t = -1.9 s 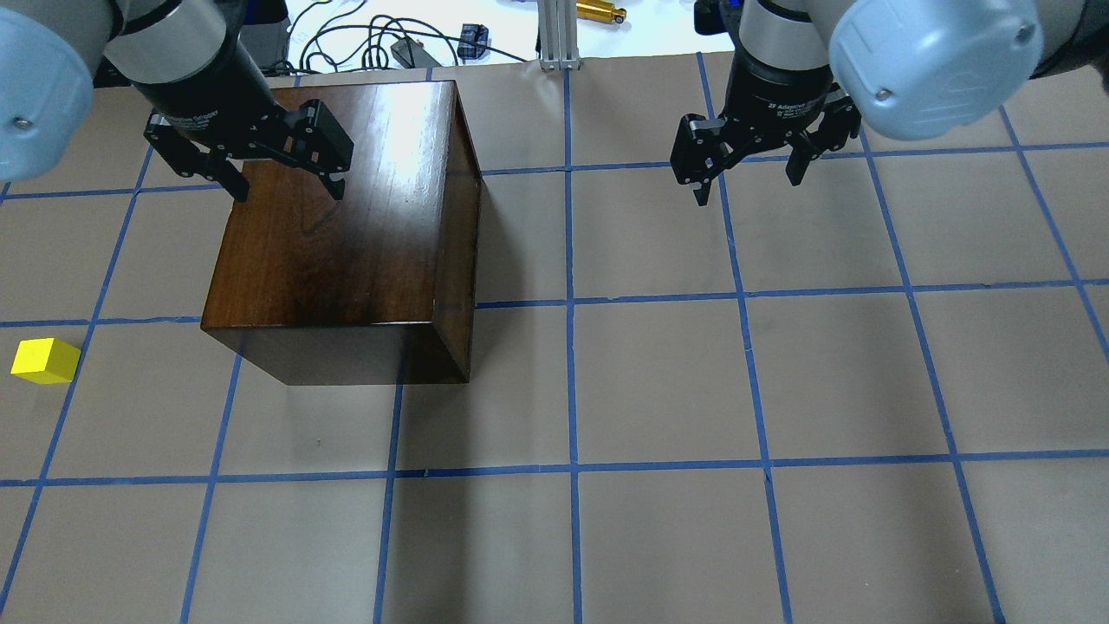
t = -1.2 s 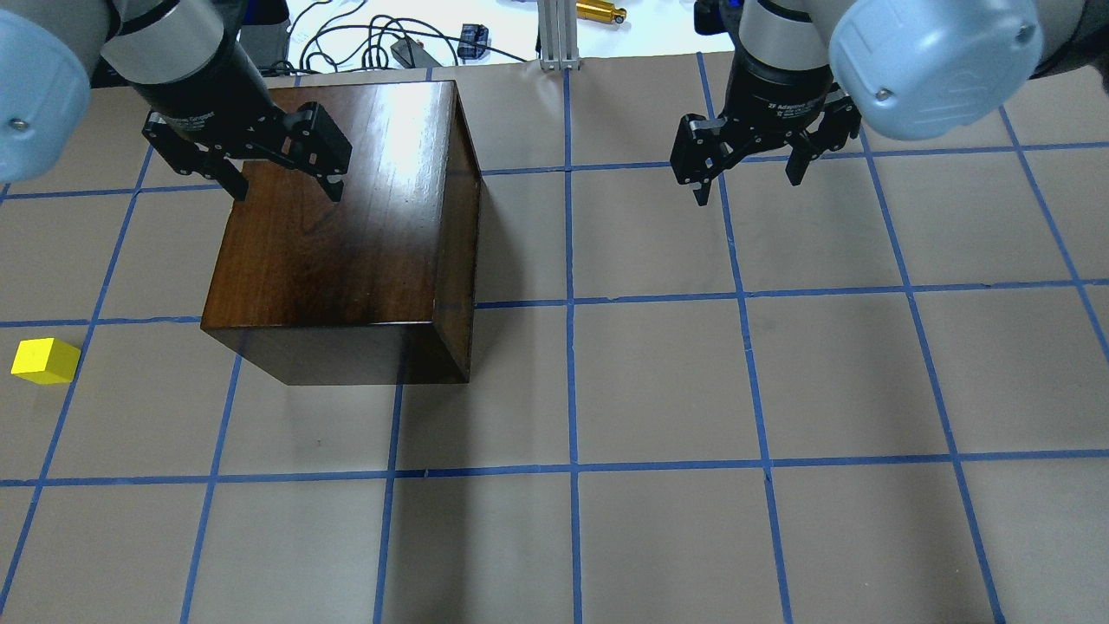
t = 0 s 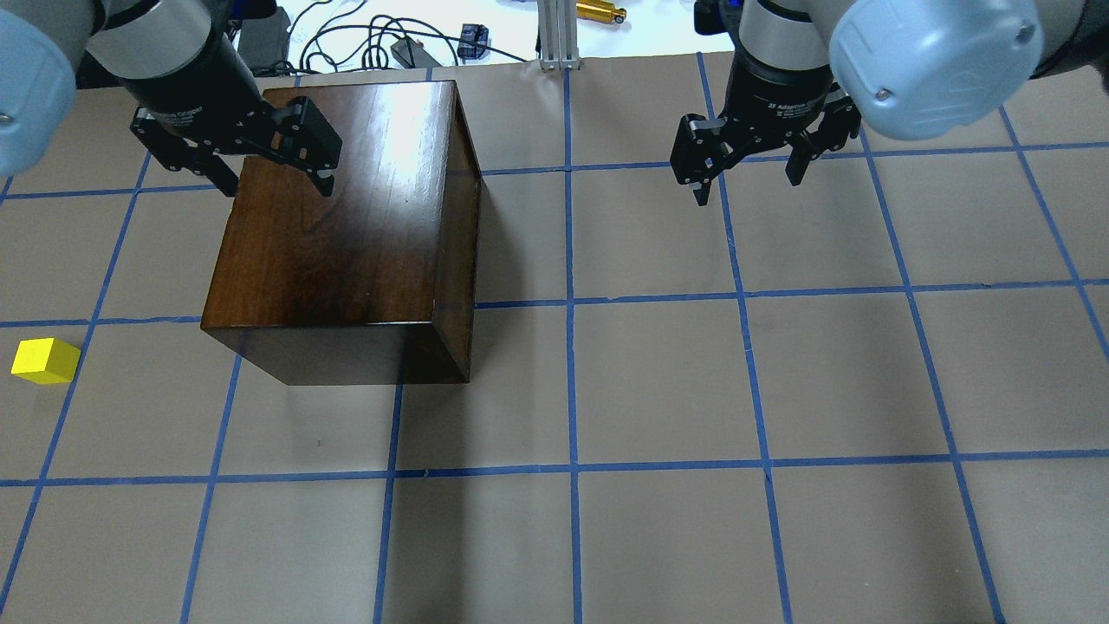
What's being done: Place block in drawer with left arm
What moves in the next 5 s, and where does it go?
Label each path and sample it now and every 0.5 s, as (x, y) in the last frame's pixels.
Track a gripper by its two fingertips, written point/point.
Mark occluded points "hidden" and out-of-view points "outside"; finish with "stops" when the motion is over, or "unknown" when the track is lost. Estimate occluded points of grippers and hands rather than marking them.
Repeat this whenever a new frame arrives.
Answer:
wooden drawer with metal handle: hidden hidden hidden hidden hidden hidden hidden hidden (310, 227) (292, 228) (267, 229)
left gripper: (232, 192)/(327, 192) (169, 190)/(263, 186) (76, 207)/(163, 198) (28, 240)/(101, 226) (30, 253)/(94, 235) (104, 239)/(153, 220) (169, 231)/(209, 213) (194, 237)/(226, 218) (204, 240)/(230, 220) (180, 248)/(204, 228) (144, 257)/(169, 239)

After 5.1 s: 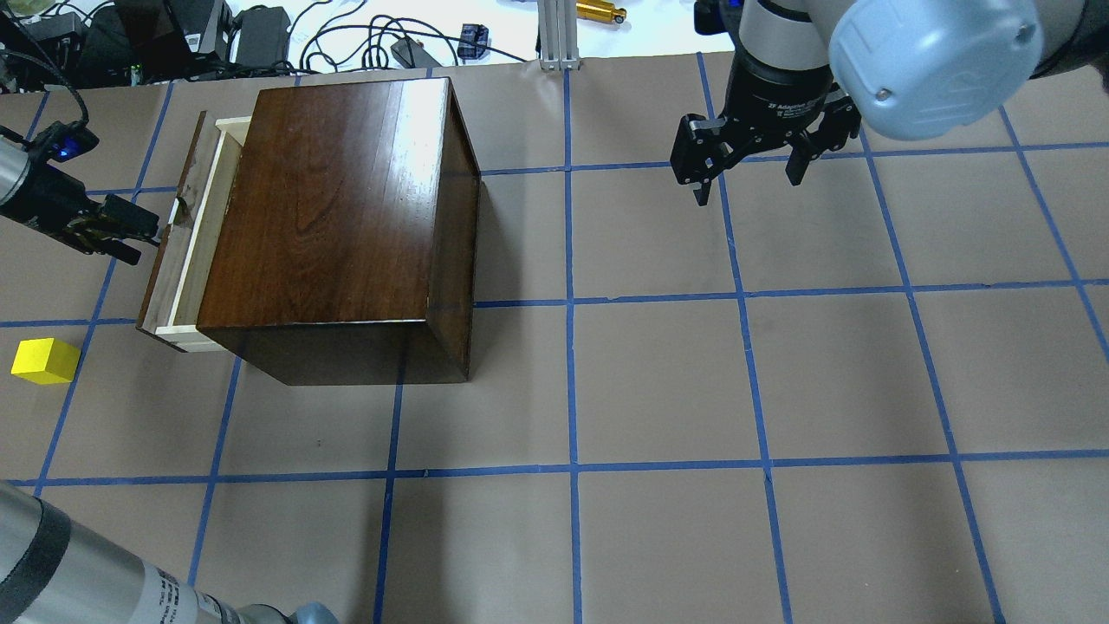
wooden drawer with metal handle: (263, 229) (241, 230) stops
left gripper: (139, 258)/(163, 241) (109, 265)/(136, 249) (88, 264)/(124, 250) (32, 246)/(84, 234) (3, 248)/(46, 234) (32, 231)/(108, 216) (132, 206)/(223, 190) (224, 203)/(318, 190) (253, 201)/(348, 192) (243, 203)/(339, 194) (149, 203)/(245, 198)

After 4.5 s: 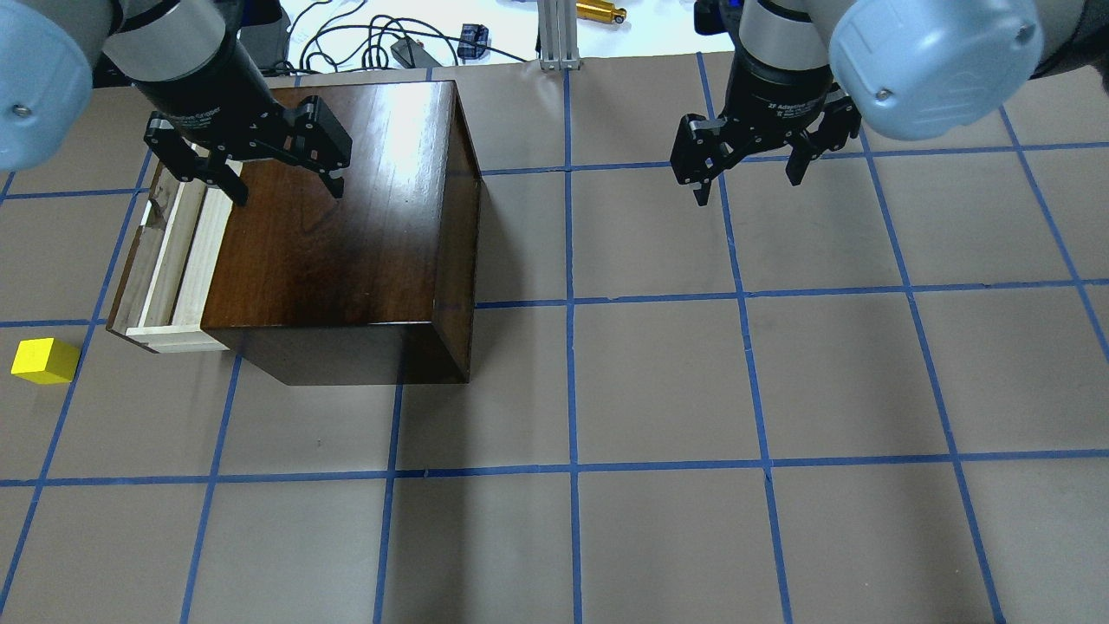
left gripper: (243, 203)/(338, 194) (143, 203)/(238, 199) (46, 210)/(134, 208) (0, 277)/(16, 258) outside outside outside outside (11, 383)/(34, 321) (36, 388)/(57, 327) (46, 386)/(58, 333)

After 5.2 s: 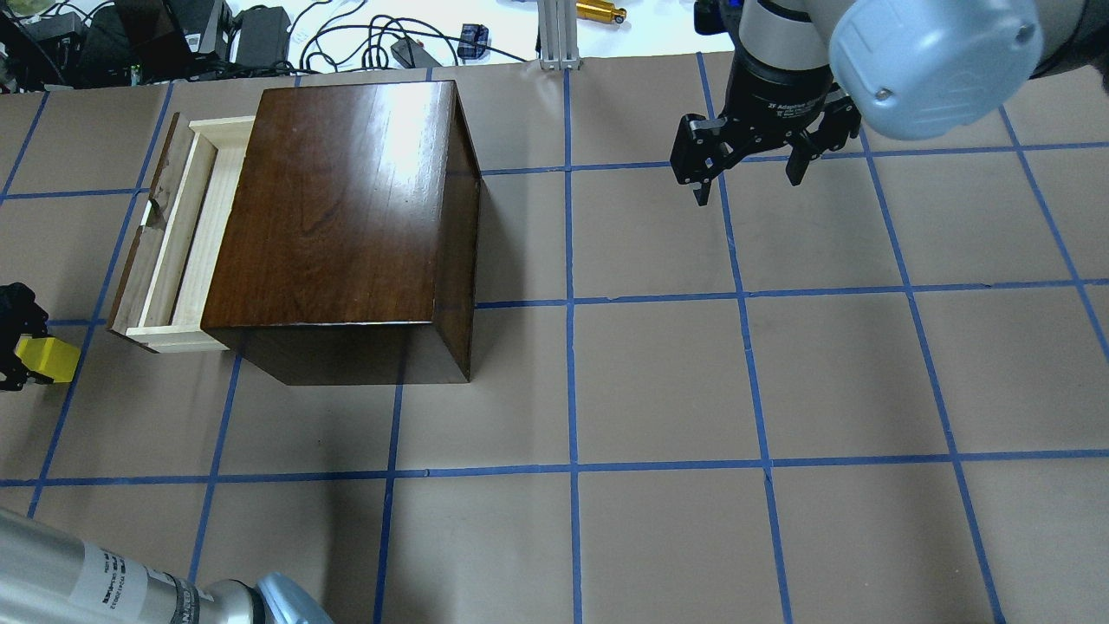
yellow block: (47, 359) (47, 359) (47, 359) (47, 357) (27, 340) (6, 294) (12, 207) (130, 180) (174, 191) (204, 207) (215, 220)
left gripper: (50, 381)/(52, 336) (50, 381)/(52, 336) (50, 381)/(52, 336) (50, 380)/(52, 335) (30, 363)/(32, 316) outside (10, 231)/(5, 177) (134, 205)/(129, 153) (181, 216)/(177, 164) (214, 233)/(213, 181) (211, 241)/(223, 181)

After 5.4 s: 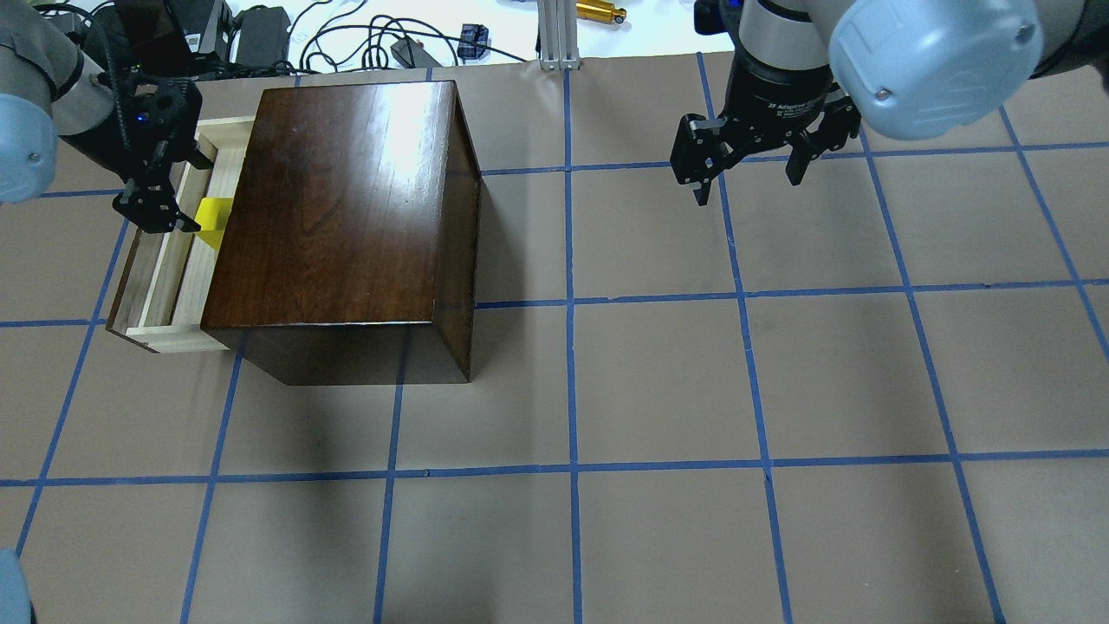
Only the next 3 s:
left gripper: (198, 229)/(211, 165) (163, 235)/(175, 163) (192, 221)/(230, 184) (229, 205)/(295, 207) (251, 199)/(337, 218) (256, 207)/(346, 213) (260, 215)/(355, 208)

